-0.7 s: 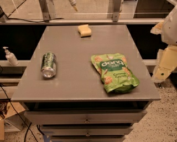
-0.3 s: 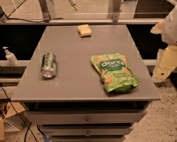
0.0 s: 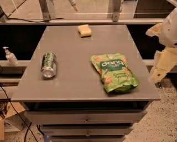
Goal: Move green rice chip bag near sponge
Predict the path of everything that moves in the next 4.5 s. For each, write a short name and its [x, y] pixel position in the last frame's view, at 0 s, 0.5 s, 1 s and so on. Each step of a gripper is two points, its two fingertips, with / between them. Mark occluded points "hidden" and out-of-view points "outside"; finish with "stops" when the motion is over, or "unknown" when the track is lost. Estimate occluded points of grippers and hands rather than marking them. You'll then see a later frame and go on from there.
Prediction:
green rice chip bag: [115, 73] [115, 73] [114, 72] [114, 71] [115, 62] [116, 50] [109, 42] [102, 39] [101, 40] [100, 40]
white robot gripper with yellow fingers: [150, 81]/[146, 33] [132, 84]/[130, 43] [121, 87]/[121, 52] [115, 87]/[116, 59] [114, 75]/[116, 54] [113, 59]/[115, 43] [107, 50]/[109, 35] [101, 46]/[103, 32] [99, 46]/[102, 33] [99, 46]/[101, 34]

